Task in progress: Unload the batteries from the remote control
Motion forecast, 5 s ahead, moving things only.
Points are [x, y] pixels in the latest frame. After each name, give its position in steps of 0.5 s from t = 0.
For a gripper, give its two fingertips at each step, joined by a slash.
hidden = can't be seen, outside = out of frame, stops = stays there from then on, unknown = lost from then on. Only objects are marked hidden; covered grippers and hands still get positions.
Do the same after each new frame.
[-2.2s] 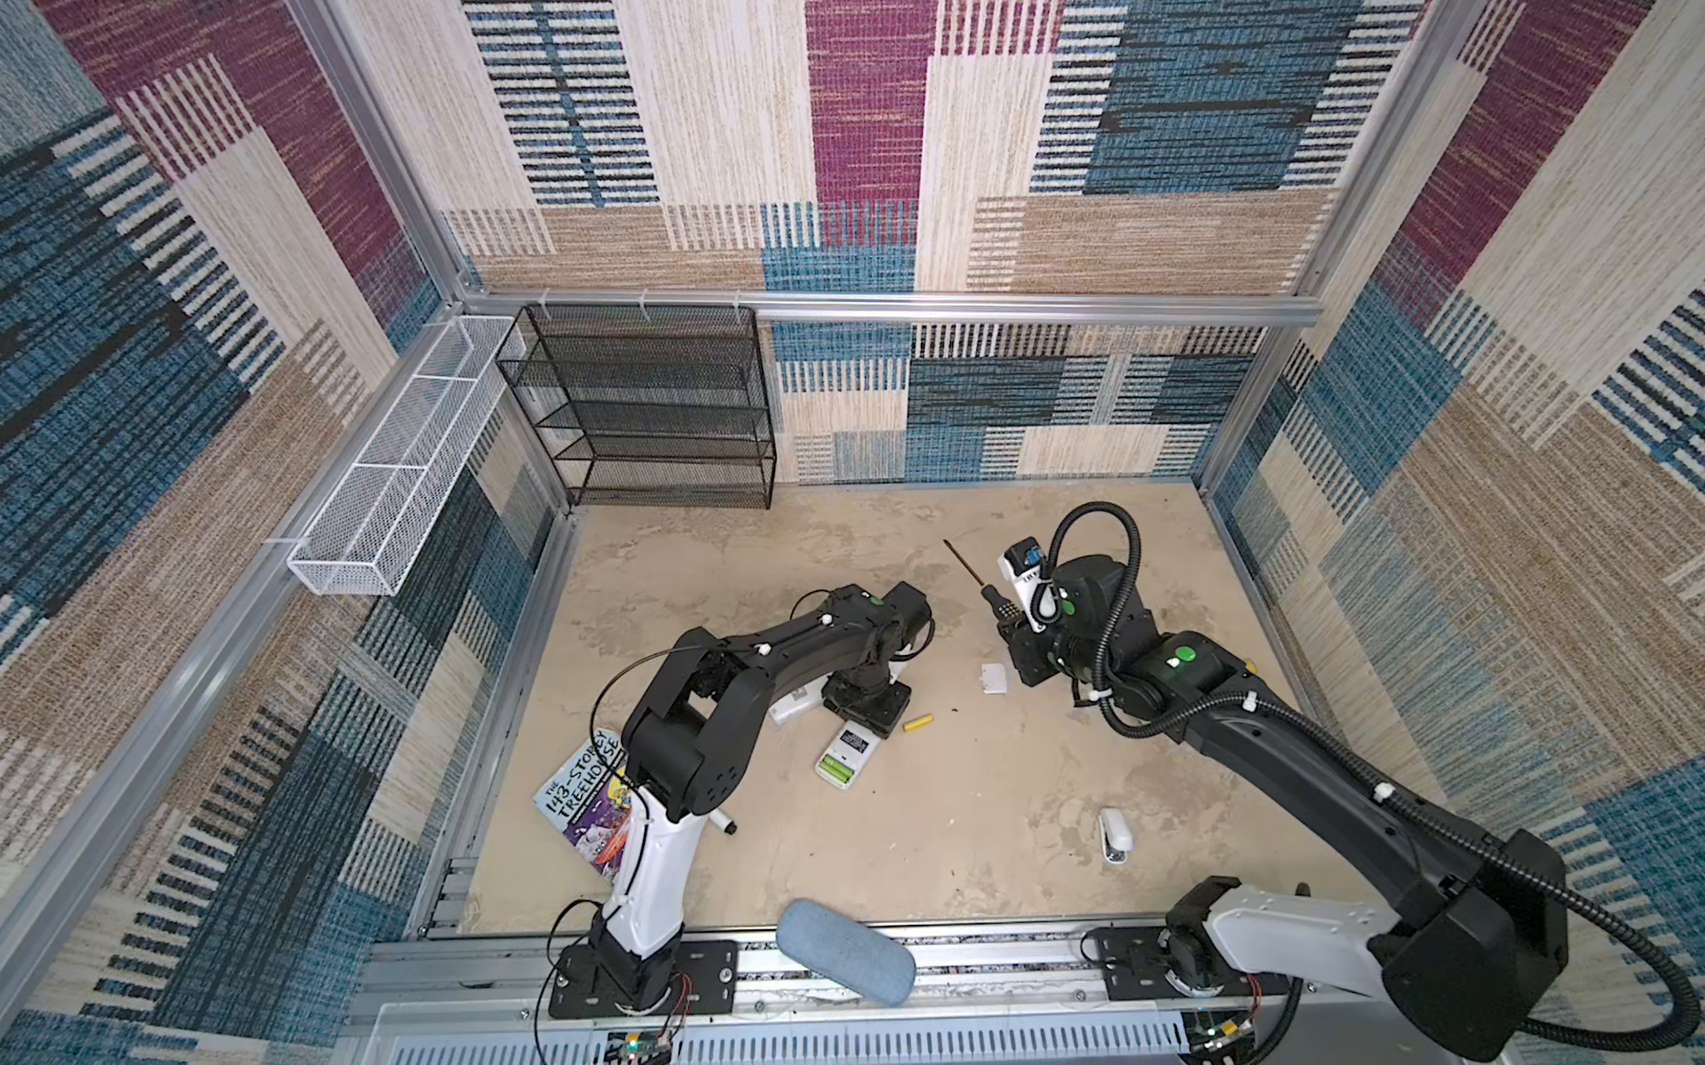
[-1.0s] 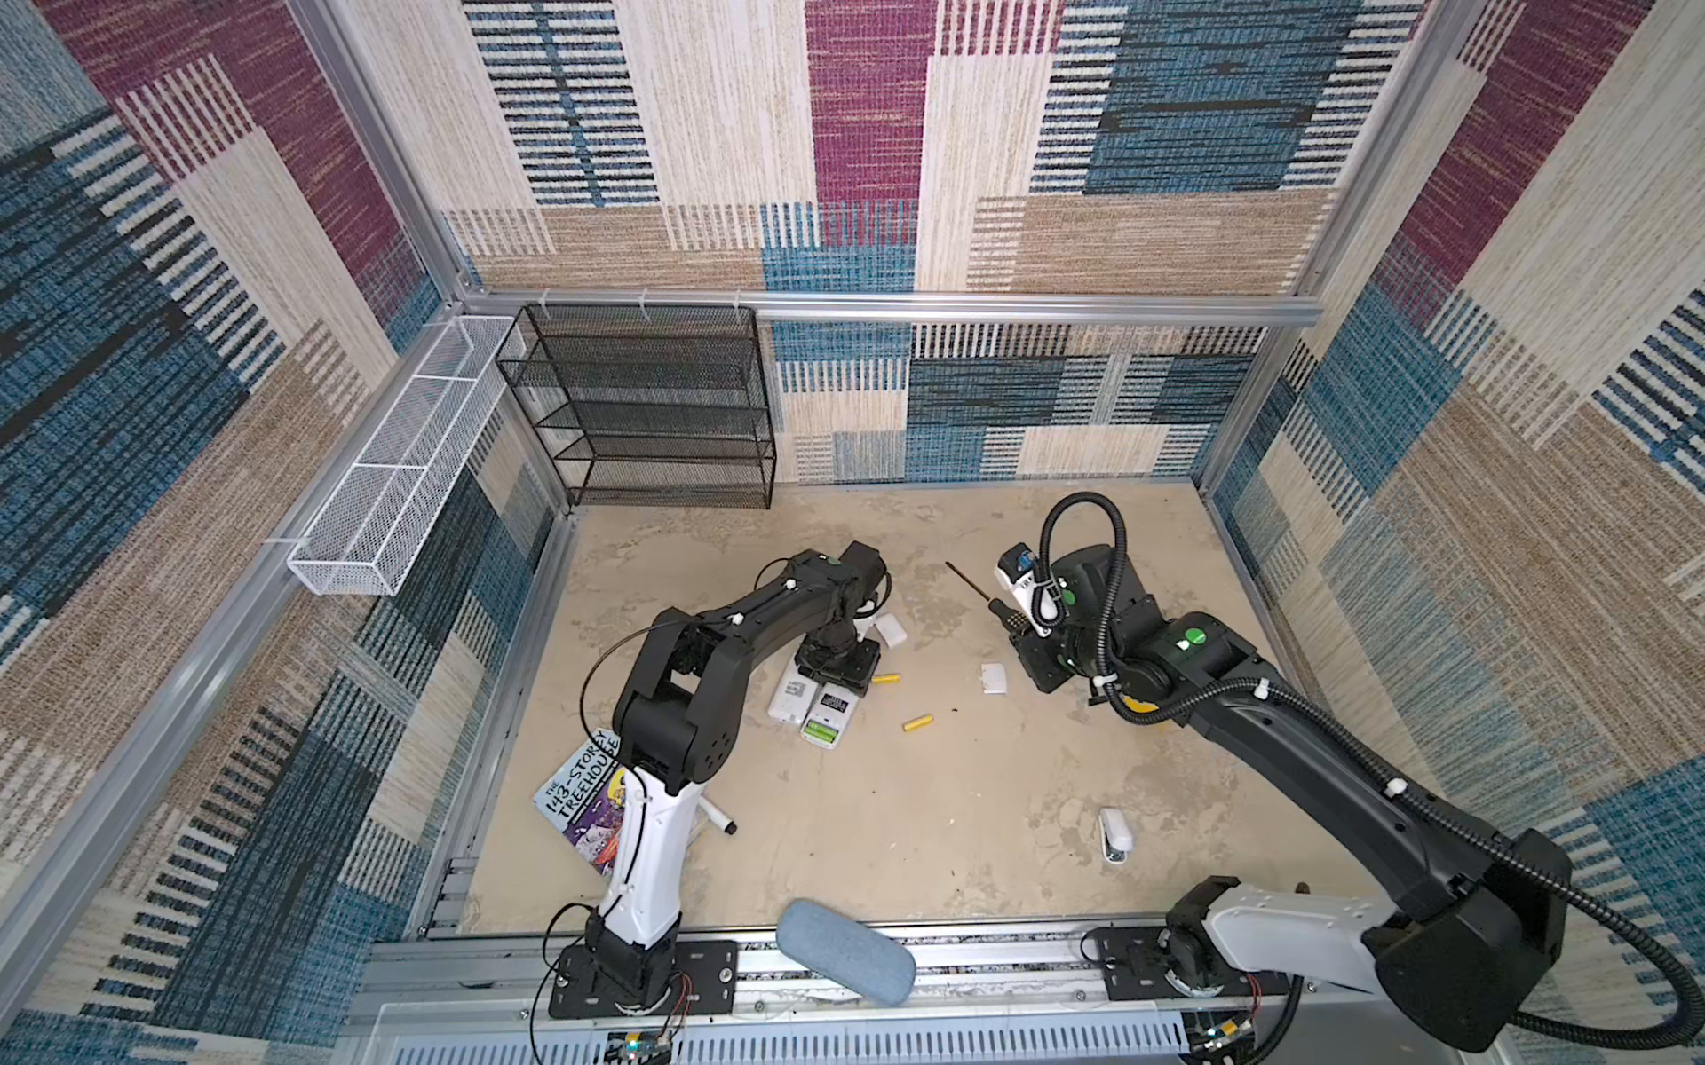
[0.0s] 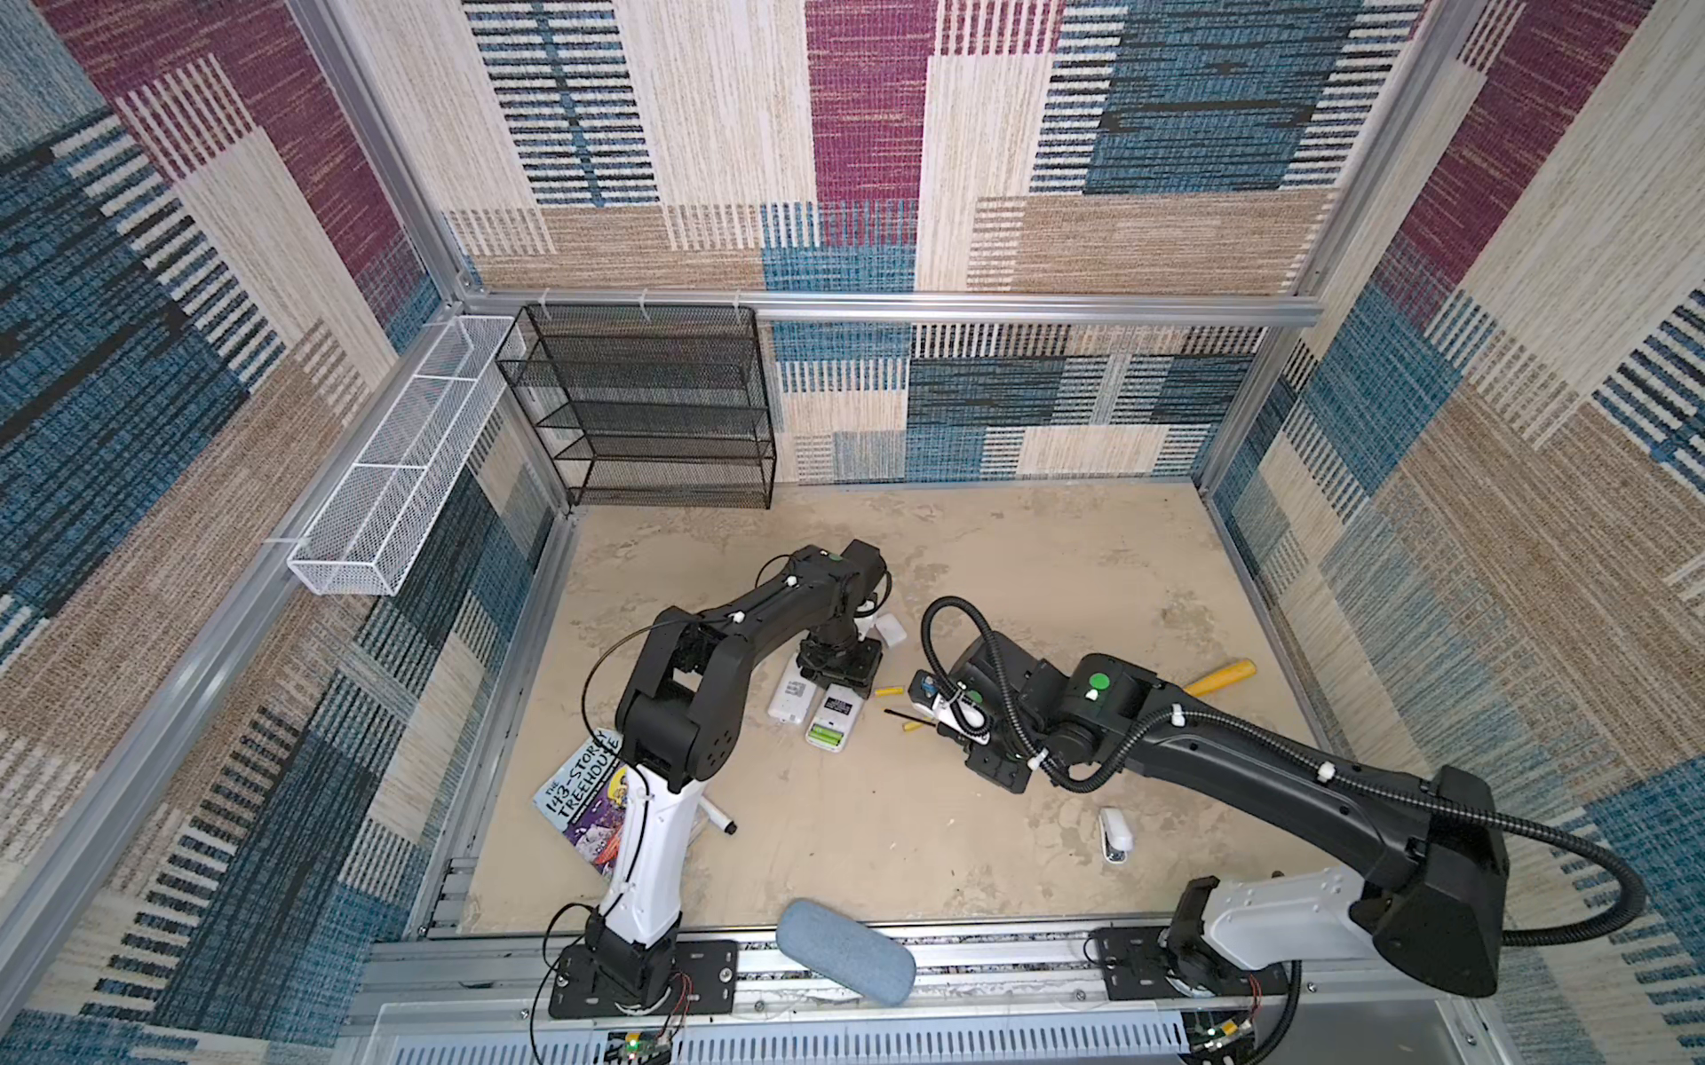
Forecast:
black and yellow screwdriver: [946, 730] [906, 730] [900, 732] [893, 738] [887, 743] stops
robot's right gripper: [975, 752]/[983, 734] [941, 751]/[947, 732] [933, 753]/[938, 734] [927, 763]/[930, 744] [927, 765]/[930, 745] [927, 771]/[929, 751] [929, 772]/[931, 752] [920, 791]/[924, 771] [928, 773]/[931, 754] stops

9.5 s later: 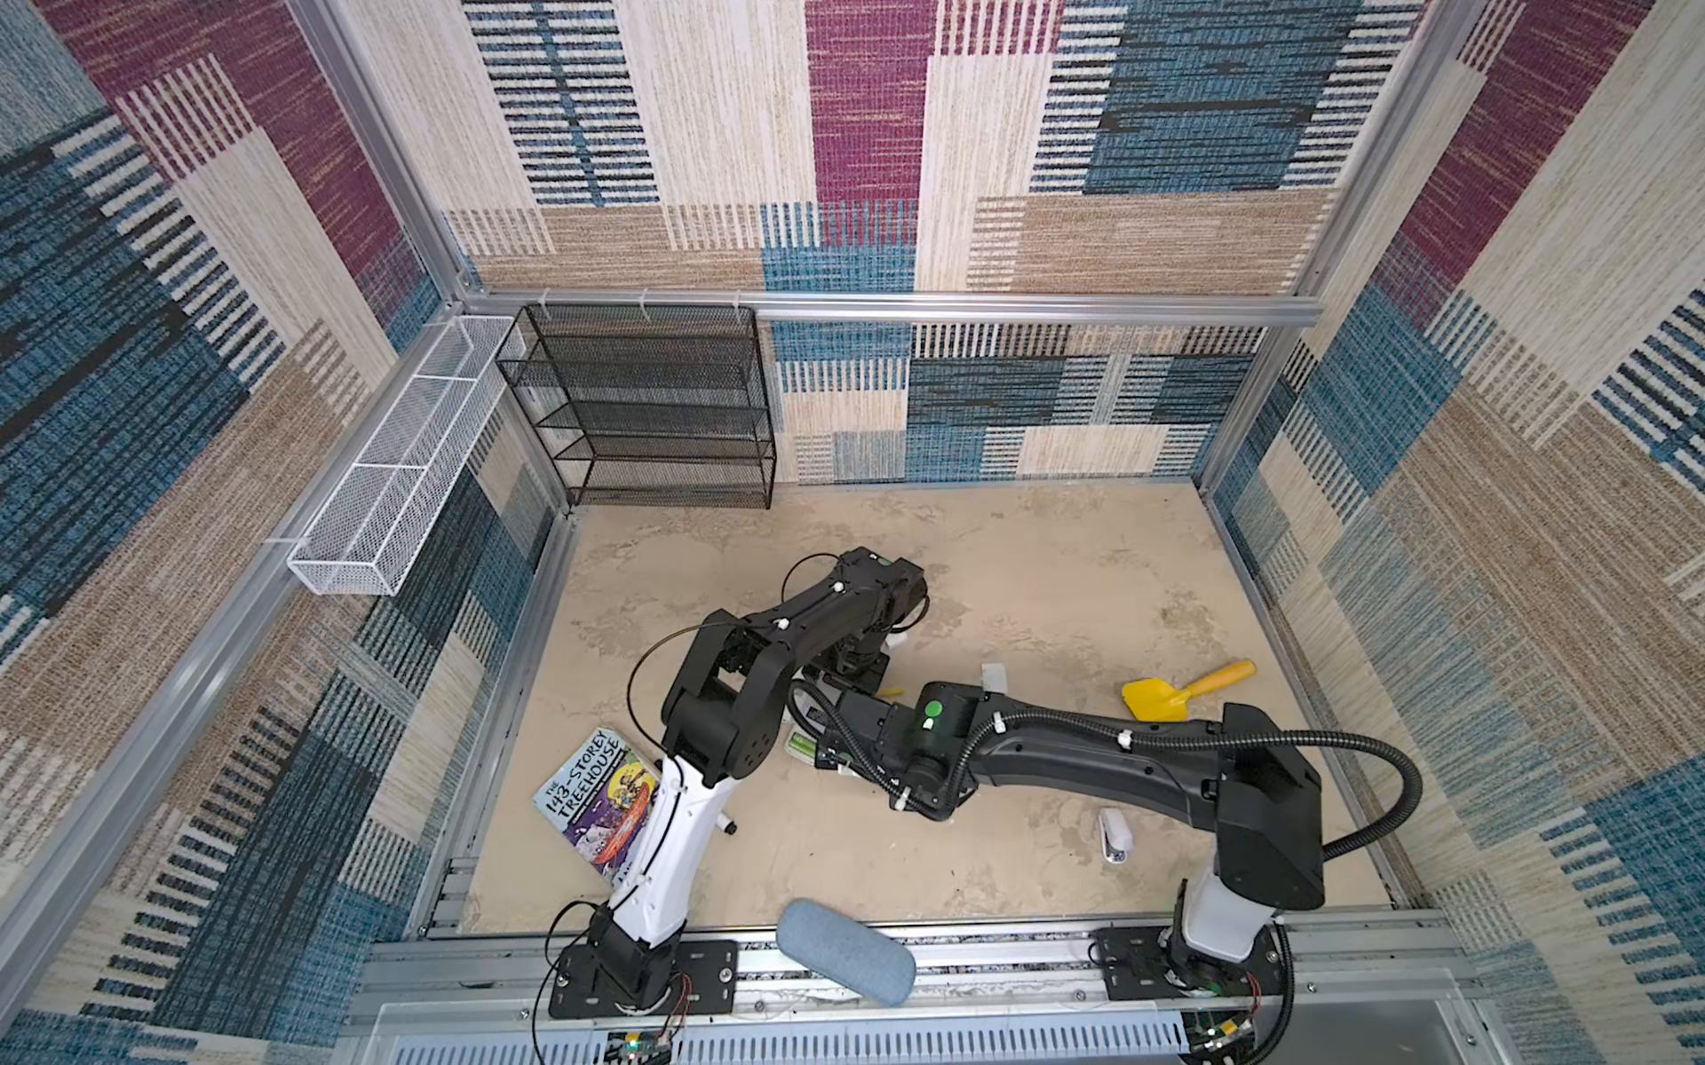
black and yellow screwdriver: [863, 759] [878, 768] [890, 769] [902, 761] [913, 750] [911, 730] [909, 702] [908, 681] [906, 676] stops
robot's left gripper: [816, 691]/[850, 707] [815, 692]/[849, 708] [816, 693]/[850, 709] [838, 708]/[874, 720] [839, 705]/[888, 719] [848, 661]/[897, 670] [817, 660]/[865, 653] [862, 647]/[884, 631] [884, 624]/[886, 621] stops
robot's right gripper: [917, 772]/[918, 753] [921, 794]/[926, 775] [919, 805]/[926, 787] [922, 784]/[931, 766] [924, 781]/[933, 763] [932, 770]/[941, 754] [941, 740]/[952, 725] [917, 711]/[930, 698] [912, 706]/[926, 694] [926, 696]/[943, 676] [928, 685]/[951, 646]

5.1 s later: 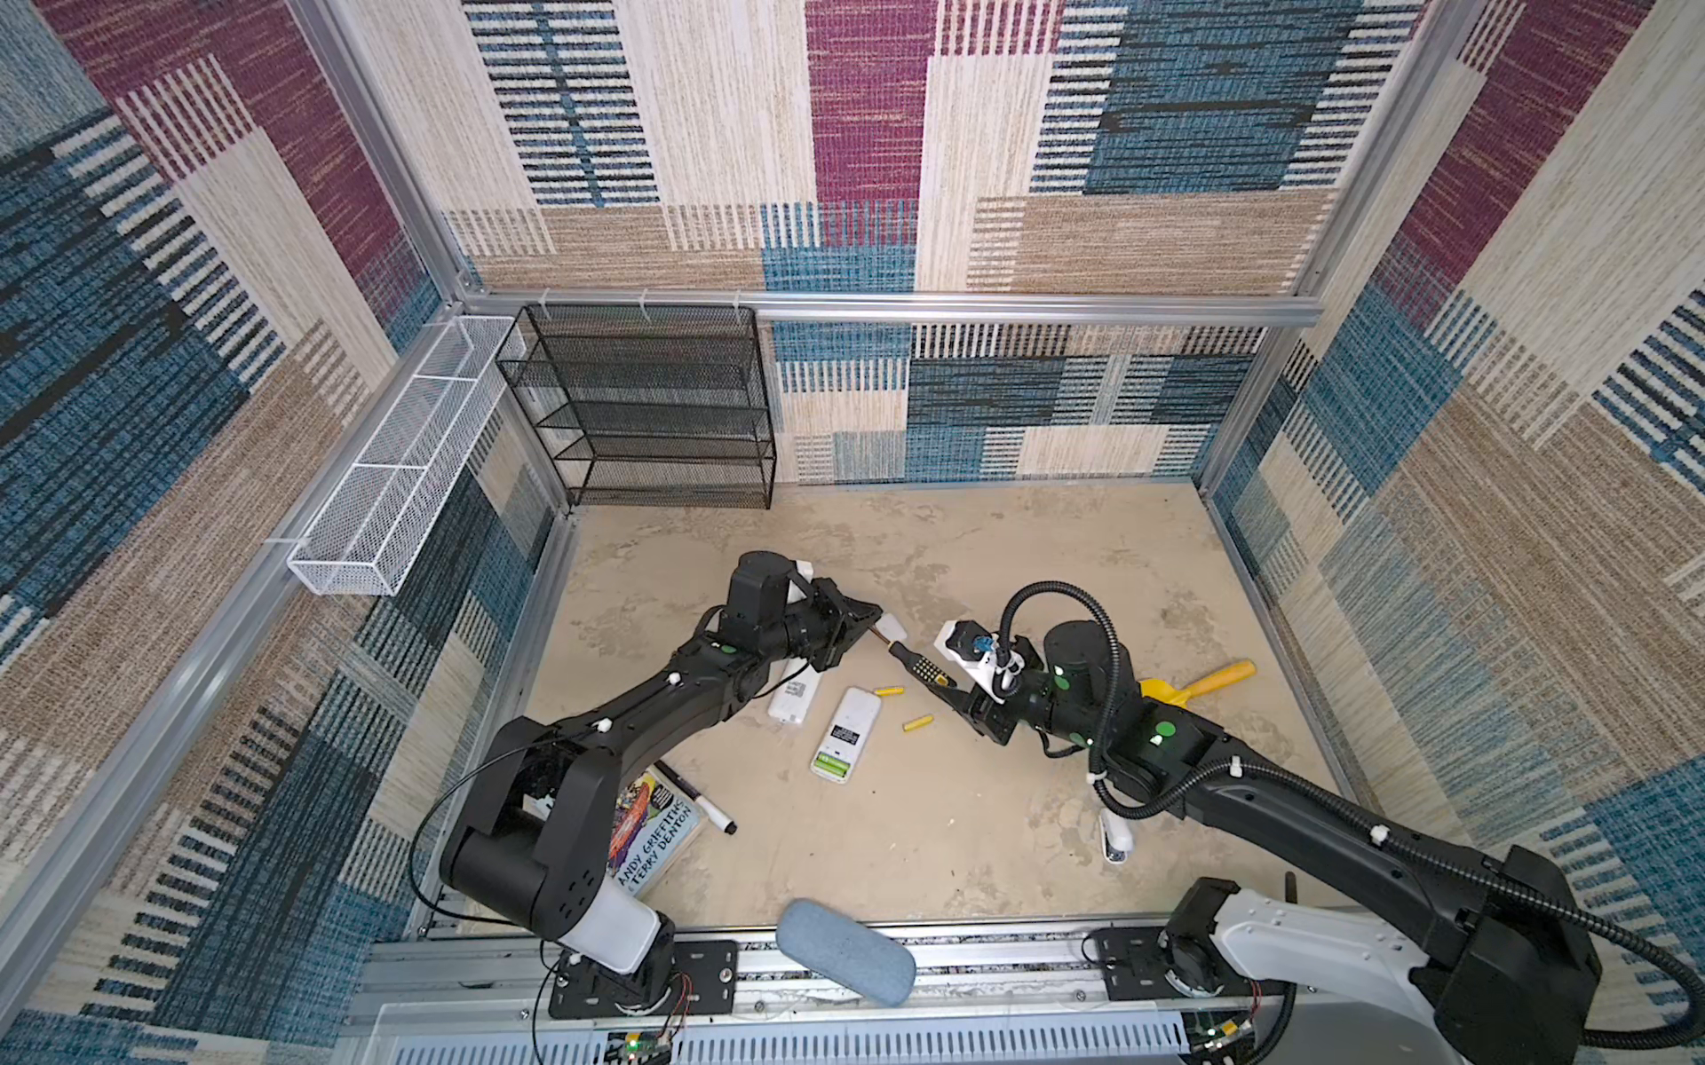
black and yellow screwdriver: [914, 663] [914, 656] [912, 650] [915, 650] [938, 650] [931, 700] [925, 738] [920, 747] [912, 750] stops
robot's left gripper: [879, 611]/[880, 608] [880, 607]/[881, 604] [881, 606]/[882, 603] [884, 615]/[894, 585] [836, 627]/[877, 599] [824, 662]/[876, 652] [827, 698]/[884, 708] [831, 707]/[883, 722] [831, 713]/[878, 727] [827, 709]/[863, 721] [821, 706]/[856, 718]
robot's right gripper: [929, 685]/[950, 648] [928, 693]/[943, 664] [927, 678]/[937, 660] [925, 672]/[934, 656] [963, 678]/[975, 664] [955, 718]/[965, 702] [955, 756]/[962, 738] [945, 762]/[951, 744] [935, 763]/[941, 745] stops

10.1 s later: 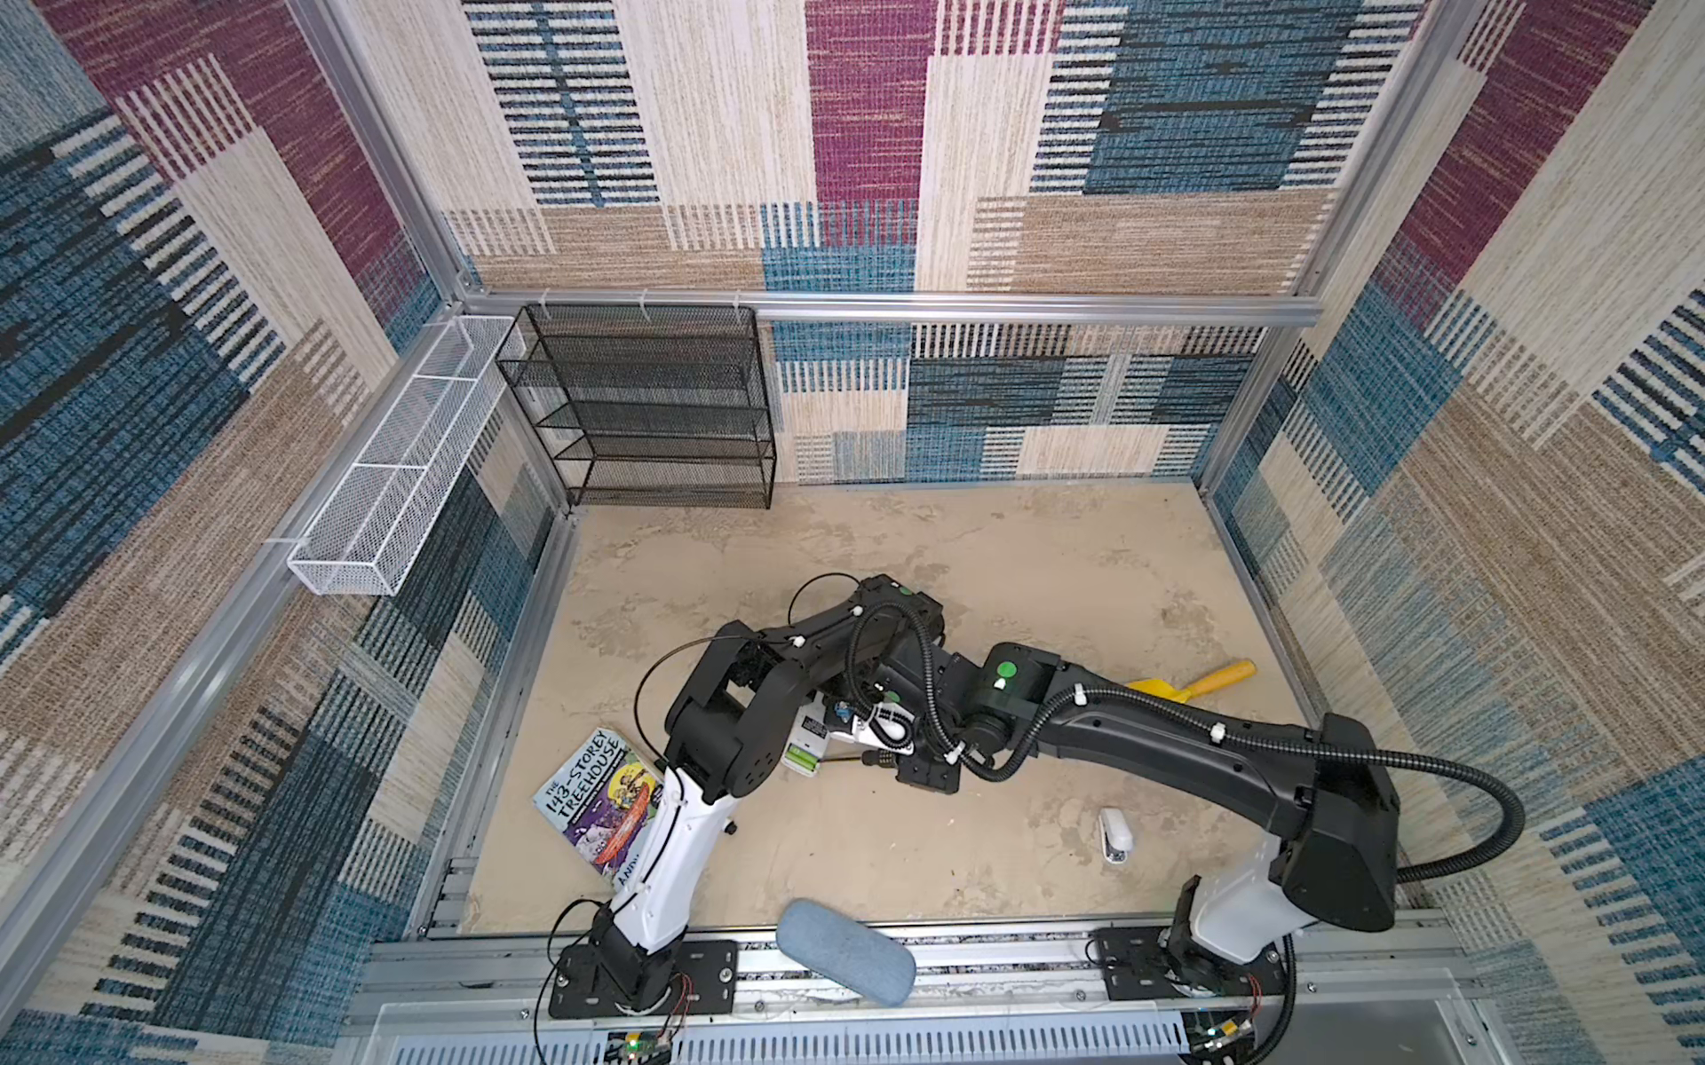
white remote control with green label: [813, 732] [807, 735] [807, 739] [813, 743] [813, 744] [813, 745] [813, 747] [813, 748] [813, 750] [824, 757] [843, 768]
robot's left gripper: [805, 706]/[838, 723] [798, 712]/[831, 730] [801, 723]/[835, 740] [803, 723]/[837, 740] [804, 725]/[838, 742] [804, 725]/[838, 742] [804, 724]/[838, 742] [803, 724]/[836, 742] [799, 724]/[831, 744] [800, 724]/[832, 744] [818, 746]/[854, 760]

